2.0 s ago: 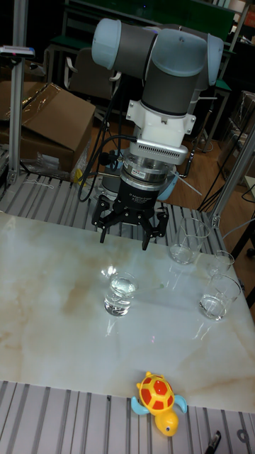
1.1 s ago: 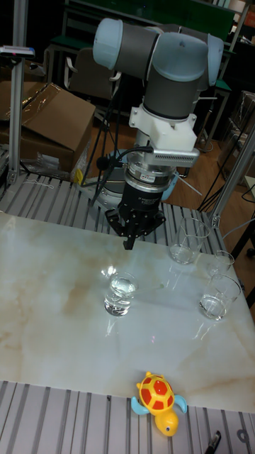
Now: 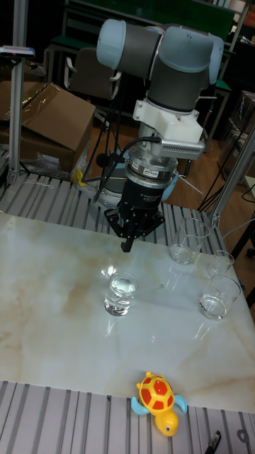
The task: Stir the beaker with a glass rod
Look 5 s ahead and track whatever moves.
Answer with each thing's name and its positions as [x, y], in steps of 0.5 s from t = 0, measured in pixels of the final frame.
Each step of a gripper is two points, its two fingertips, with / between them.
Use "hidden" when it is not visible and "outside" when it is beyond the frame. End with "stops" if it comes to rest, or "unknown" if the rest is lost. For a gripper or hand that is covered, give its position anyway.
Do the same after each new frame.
black two-finger gripper: [125, 252]/[128, 252] [124, 250]/[127, 250] [122, 249]/[128, 249] [122, 251]/[133, 251] [123, 254]/[140, 253] [128, 260]/[146, 259] [133, 259]/[150, 258] [136, 254]/[154, 253] [139, 256]/[157, 256] [144, 260]/[162, 260] [151, 264]/[170, 266]

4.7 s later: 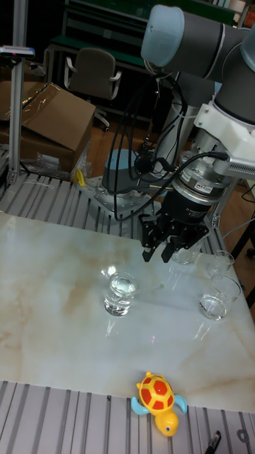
black two-finger gripper: [147, 261]/[165, 262] [153, 266]/[174, 268] [149, 269]/[169, 271] [148, 273]/[168, 274] [151, 280]/[173, 279] [150, 281]/[173, 278] [149, 280]/[171, 277] [147, 278]/[170, 275] [149, 279]/[172, 276] [147, 276]/[171, 273] [141, 268]/[165, 266]

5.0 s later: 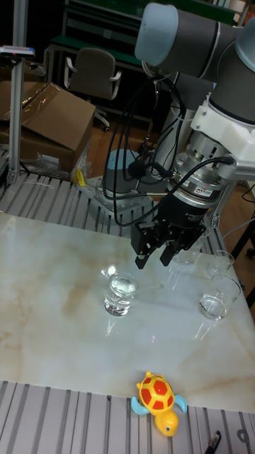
black two-finger gripper: [141, 268]/[165, 266] [143, 274]/[168, 272] [146, 279]/[171, 279] [146, 282]/[173, 283] [143, 281]/[169, 283] [140, 280]/[166, 282] [137, 280]/[164, 282] [141, 282]/[168, 284] [145, 285]/[171, 286] [146, 292]/[174, 294] [148, 293]/[173, 294]

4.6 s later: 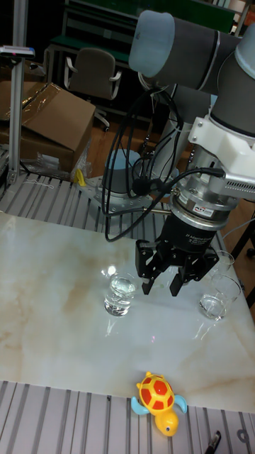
black two-finger gripper: [147, 294]/[174, 296] [148, 292]/[173, 294] [149, 291]/[172, 292] [150, 289]/[171, 290] [150, 289]/[171, 290] [150, 290]/[172, 290] [148, 293]/[171, 293] stops

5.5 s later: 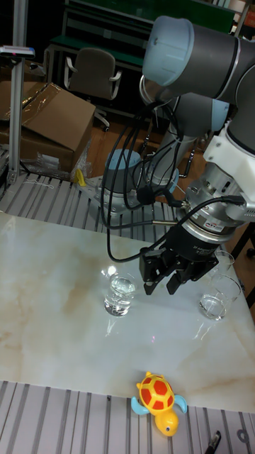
black two-finger gripper: [149, 294]/[171, 294] [152, 301]/[175, 300] [154, 307]/[179, 307] [153, 307]/[177, 305] [151, 304]/[175, 302] [151, 302]/[172, 300] [151, 299]/[170, 298] [153, 299]/[168, 297] [155, 298]/[167, 297] [156, 298]/[166, 297] [157, 297]/[166, 297]

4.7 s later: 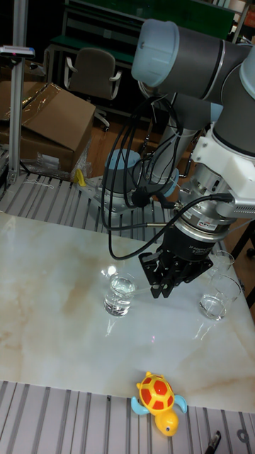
clear glass rod: [137, 292] [138, 292] [139, 291] [140, 291] [140, 288] [140, 285] [141, 282] [141, 281] [141, 279] stops
black two-finger gripper: [156, 298]/[166, 297] [157, 297]/[166, 297] [159, 297]/[167, 297] [160, 296]/[167, 296] [160, 292]/[167, 292] [161, 288]/[168, 288] [161, 283]/[169, 283] [161, 281]/[168, 281] [161, 278]/[168, 278] [161, 275]/[168, 274] [161, 276]/[168, 275]

